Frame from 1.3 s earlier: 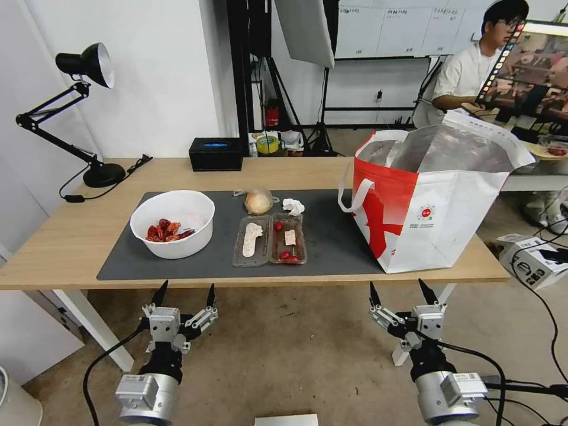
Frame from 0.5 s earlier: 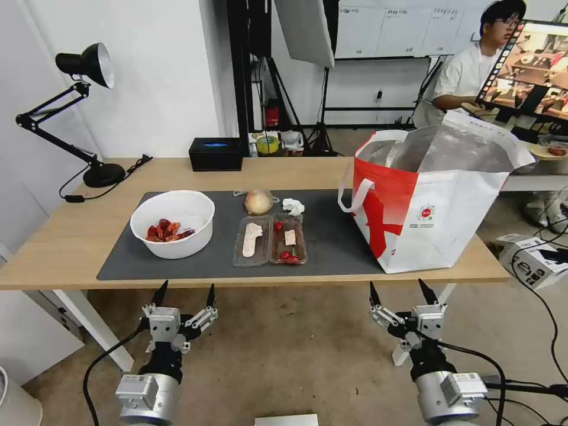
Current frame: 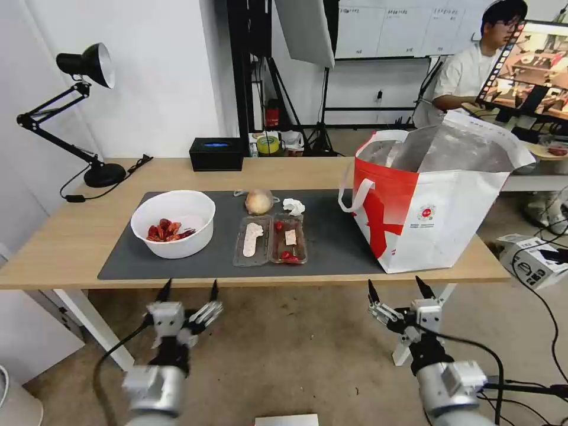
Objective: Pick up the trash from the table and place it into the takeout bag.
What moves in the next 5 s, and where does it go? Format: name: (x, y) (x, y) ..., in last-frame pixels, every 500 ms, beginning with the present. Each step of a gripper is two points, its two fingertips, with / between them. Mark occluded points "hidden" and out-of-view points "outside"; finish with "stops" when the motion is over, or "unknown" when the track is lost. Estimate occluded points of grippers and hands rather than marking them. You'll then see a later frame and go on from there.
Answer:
robot's left gripper: (167, 283)/(215, 284) (197, 269)/(239, 261) (195, 267)/(237, 259) (192, 268)/(235, 260) (210, 273)/(244, 258) (239, 269)/(255, 241) (252, 280)/(269, 251) (255, 273)/(272, 245) (258, 270)/(274, 242) (259, 269)/(275, 241) (256, 258)/(271, 230)
robot's right gripper: (418, 281)/(371, 284) (408, 255)/(366, 263) (409, 252)/(366, 260) (407, 254)/(365, 262) (406, 255)/(363, 263) (407, 257)/(364, 265) (407, 260)/(364, 267) (408, 262)/(365, 269) stops

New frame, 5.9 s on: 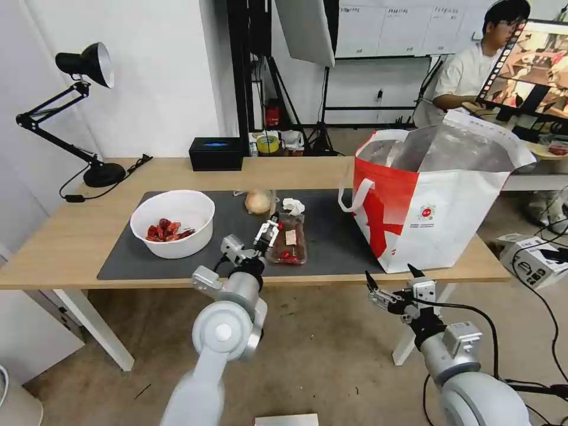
robot's left gripper: (263, 241)/(276, 213) (280, 242)/(297, 217) (282, 237)/(308, 238) (290, 240)/(298, 244) (291, 244)/(291, 244) (290, 244)/(290, 244) (289, 245)/(290, 245) (288, 243)/(288, 243) stops
robot's right gripper: (409, 267)/(367, 273) (414, 273)/(371, 279) (409, 268)/(368, 270) (405, 260)/(367, 260) (381, 248)/(352, 239) (350, 244)/(329, 229) (330, 233)/(308, 217) (320, 234)/(295, 219) (311, 230)/(285, 217) (303, 234)/(277, 222) (299, 236)/(272, 224)

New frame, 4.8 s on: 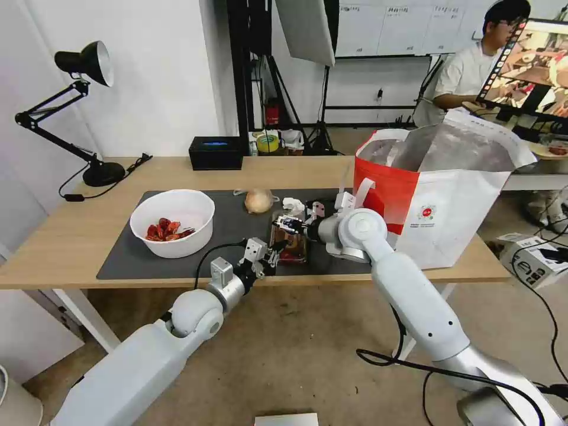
clear plastic clamshell food container: (288, 237) (287, 237) (285, 237) (287, 234) (289, 231) (344, 165) (394, 115) (430, 131) hidden hidden hidden
robot's left gripper: (287, 241)/(287, 241) (289, 241)/(289, 241) (286, 240)/(286, 240) (271, 235)/(271, 235) (247, 240)/(250, 241) (225, 262)/(246, 261) (218, 268)/(252, 267) (226, 271)/(260, 270) (225, 272)/(260, 270) (226, 272)/(261, 271) (220, 267)/(255, 266)
robot's right gripper: (300, 235)/(273, 223) (294, 236)/(269, 225) (289, 237)/(278, 232) (286, 234)/(285, 234) (289, 222)/(289, 222) (314, 162)/(314, 162) (423, 91)/(423, 91) (437, 117)/(436, 117) (422, 144)/(418, 142) (426, 156)/(407, 144) (427, 131)/(398, 113)

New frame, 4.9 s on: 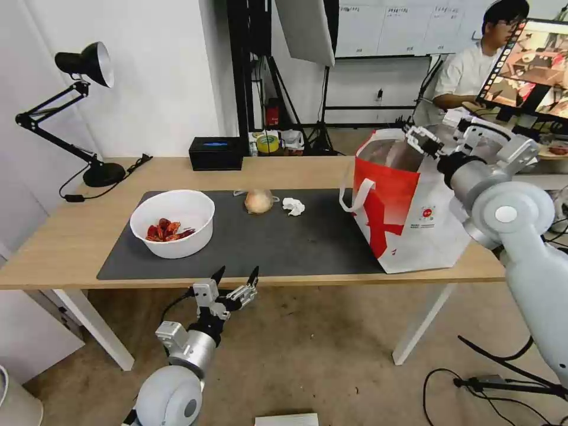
robot's left gripper: (223, 269)/(258, 268) (204, 262)/(239, 262) (176, 270)/(213, 273) (169, 279)/(206, 282) (172, 285)/(208, 288) (174, 286)/(211, 289) (176, 290)/(213, 293) (176, 290)/(213, 292) (177, 290)/(214, 292) (181, 293)/(218, 296) (183, 297)/(221, 299)
robot's right gripper: (431, 139)/(402, 120) (397, 151)/(362, 158) (374, 218)/(340, 237) (380, 258)/(346, 270) (372, 274)/(339, 284) (346, 262)/(313, 273) (303, 226)/(269, 238) (302, 200)/(270, 206) (308, 196)/(277, 197) (311, 202)/(281, 202) (311, 209)/(282, 209)

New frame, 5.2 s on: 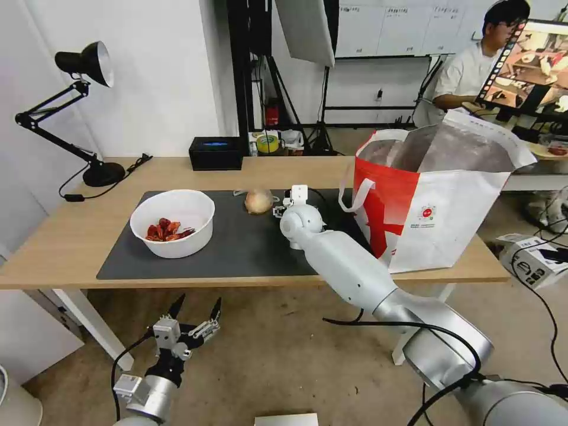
crumpled white tissue: hidden hidden hidden (291, 184) (344, 122) (399, 107) hidden hidden hidden hidden hidden
robot's left gripper: (183, 297)/(221, 300) (186, 297)/(223, 300) (189, 297)/(226, 301) (190, 298)/(228, 302) (190, 298)/(228, 302) (196, 292)/(233, 296) stops
robot's right gripper: (310, 209)/(280, 209) (303, 208)/(285, 208) (295, 207)/(293, 207) (291, 187)/(291, 187) (349, 125)/(348, 125) (411, 112)/(411, 112) (426, 127)/(406, 127) (433, 132)/(388, 132) (350, 139)/(310, 144) (328, 214)/(293, 231) (346, 271)/(310, 286)

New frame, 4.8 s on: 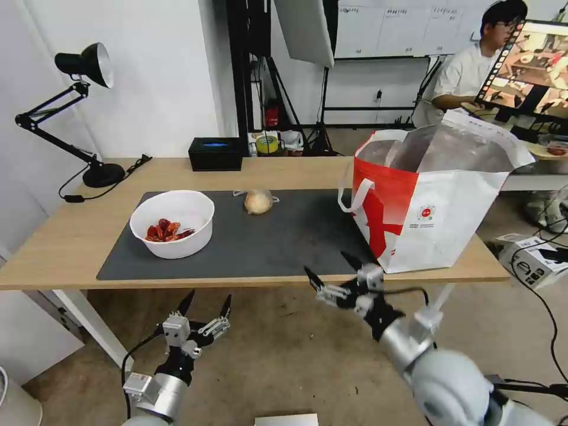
round bun in plastic wrap: (258, 201) (258, 201) (258, 201) (258, 201) (258, 201) (258, 201) (258, 201) (255, 200) (251, 199) (264, 189) (321, 157)
robot's right gripper: (340, 250)/(305, 266) (345, 283)/(310, 298) (331, 282)/(297, 298) (303, 221)/(270, 231) (278, 194)/(248, 202) (269, 188)/(241, 195) (272, 191)/(246, 199) (269, 194)/(243, 202) (257, 203)/(246, 207) (267, 193)/(265, 194) (321, 158)/(318, 159)

